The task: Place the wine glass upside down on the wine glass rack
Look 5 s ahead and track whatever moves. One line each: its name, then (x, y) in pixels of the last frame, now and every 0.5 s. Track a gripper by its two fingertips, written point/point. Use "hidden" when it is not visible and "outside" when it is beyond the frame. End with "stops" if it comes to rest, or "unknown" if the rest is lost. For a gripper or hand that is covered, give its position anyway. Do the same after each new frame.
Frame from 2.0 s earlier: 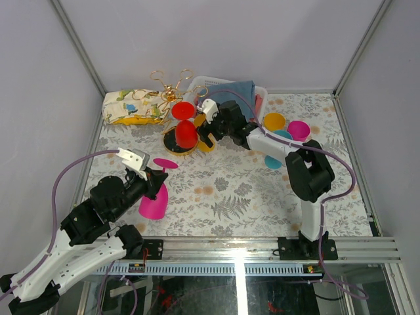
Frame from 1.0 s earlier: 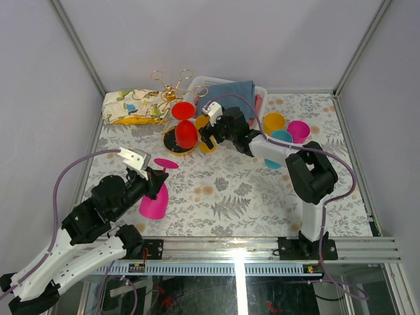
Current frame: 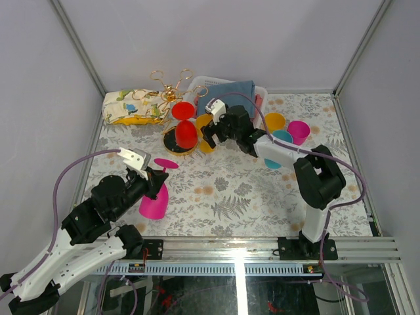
yellow wine glass: (206, 132) (205, 132) (205, 132) (221, 138) (240, 145) (250, 150) stops
robot's right gripper: (204, 137)/(218, 122) (200, 135)/(213, 121) (199, 133)/(211, 121) (210, 140)/(223, 127) (237, 147)/(254, 136) (243, 153)/(262, 143) (246, 150)/(267, 139) (243, 125)/(267, 118) (197, 80)/(222, 76) (164, 87)/(187, 81) (160, 84)/(181, 78)

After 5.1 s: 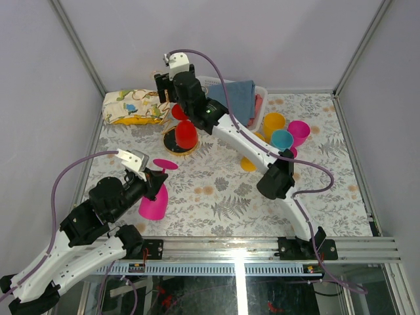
pink wine glass: (156, 194) (156, 194) (157, 193) (164, 186) (174, 175) (178, 162) (172, 150) (177, 151) (183, 152) (188, 154) (191, 156)
red wine glass: (185, 125) (188, 127) (195, 133) (214, 146) (224, 149) stops
gold wine glass rack: (176, 117) (177, 117) (182, 124) (196, 137) (202, 139) stops
robot's left gripper: (166, 173)/(167, 174) (166, 173)/(167, 174) (166, 173)/(166, 173) (172, 168)/(173, 168) (179, 156)/(180, 157) (185, 148)/(186, 148) (177, 134)/(178, 135) (183, 137)/(184, 138) (188, 137)/(188, 138) (192, 137)/(193, 137) (198, 139)/(198, 140)
robot's right gripper: (160, 87)/(180, 80) (166, 88)/(173, 85) (169, 94)/(176, 91) (188, 110)/(195, 106) (198, 111)/(204, 107) (198, 112)/(203, 108) (197, 113)/(202, 109) stops

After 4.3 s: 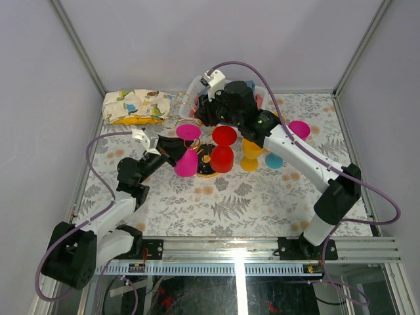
pink wine glass: (186, 153) (190, 155) (194, 158) (196, 158) (188, 156) (183, 151) (182, 149) (181, 148) (181, 149) (185, 154) (194, 155)
red wine glass: (222, 150) (224, 149) (225, 147) (223, 147) (218, 150) (215, 151) (214, 151) (213, 151) (213, 151) (215, 148) (218, 138)
gold wine glass rack: (202, 140) (202, 140) (202, 140) (201, 139) (199, 139) (199, 138) (199, 138) (199, 138) (198, 137) (196, 138) (192, 136)
robot's left gripper: (191, 137)/(192, 137) (195, 138)/(196, 138) (200, 143)/(201, 144) (196, 144)/(198, 148) (186, 140)/(197, 158) (173, 150)/(187, 163) (158, 153)/(177, 161) (149, 156)/(170, 162) (148, 157)/(169, 163) (139, 153)/(162, 159) (137, 151)/(161, 158)
robot's right gripper: (195, 114)/(201, 110) (195, 115)/(200, 111) (195, 112)/(200, 108) (194, 112)/(200, 108) (193, 112)/(198, 108) (189, 118)/(203, 108) (190, 116)/(211, 107) (187, 106)/(209, 102) (195, 108)/(203, 106) (183, 112)/(191, 108) (179, 114)/(183, 107)

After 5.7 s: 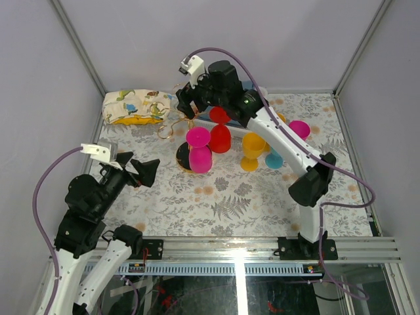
pink wine glass: (199, 151) (199, 151) (199, 151) (204, 148) (210, 142) (214, 139) stops
red wine glass: (220, 130) (220, 130) (220, 130) (219, 125) (217, 117) (214, 113) stops
robot's left gripper: (135, 152)/(159, 159) (136, 155)/(160, 161) (138, 158)/(162, 164) stops
robot's right gripper: (178, 108)/(191, 92) (183, 101)/(203, 94) (179, 109)/(194, 104) (188, 107)/(194, 105) (180, 110)/(185, 106) (180, 114)/(184, 109) (181, 114)/(196, 99) (241, 131)/(264, 123) (251, 164)/(275, 161) (246, 163)/(269, 160) (243, 152)/(266, 151)

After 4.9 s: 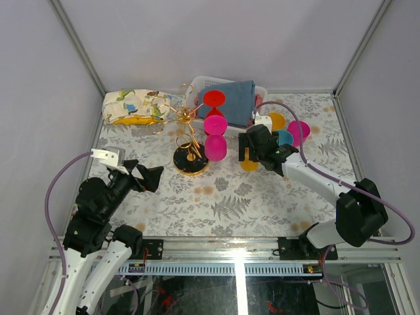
yellow wine glass: (252, 150) (252, 150) (253, 151) (252, 163) (253, 169) (252, 168) (248, 164) (241, 164) (234, 170) (228, 181) (223, 191)
robot's left gripper: (140, 160)/(163, 166) (140, 160)/(163, 166) (140, 161)/(163, 166) (149, 162)/(170, 165) (167, 168)/(184, 172) (199, 184)/(216, 193) (200, 177)/(219, 182) (209, 172)/(217, 174) (211, 170)/(211, 170) (198, 171)/(198, 171) (195, 174)/(195, 174)
robot's right gripper: (243, 153)/(266, 152) (243, 148)/(264, 146) (246, 148)/(263, 146) (244, 163)/(261, 159) (247, 170)/(264, 166) (247, 170)/(265, 166) (247, 164)/(262, 161) (240, 165)/(252, 162) (237, 167)/(252, 163) (254, 164)/(273, 156) (246, 172)/(265, 154)

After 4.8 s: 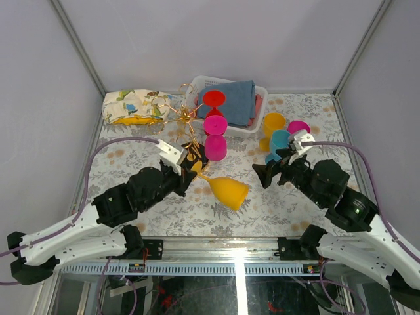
yellow wine glass: (224, 189) (219, 196) (220, 204) (221, 211) (215, 215) (207, 214) (206, 200) (207, 183) (203, 187) (201, 191) (200, 193)
robot's left gripper: (196, 172)/(196, 172) (195, 170)/(195, 170) (202, 175)/(202, 175) (209, 178)/(209, 179) (212, 185)/(212, 186) (209, 178)/(212, 189) (189, 168)/(202, 187) (194, 168)/(211, 181) (212, 171)/(220, 177) (217, 170)/(218, 171) (216, 169)/(217, 170)
robot's right gripper: (252, 164)/(274, 150) (235, 178)/(249, 156) (224, 178)/(233, 154) (218, 191)/(219, 169) (216, 184)/(215, 179) (216, 181)/(216, 180) (223, 172)/(223, 172) (226, 159)/(226, 159) (223, 162)/(223, 162) stops

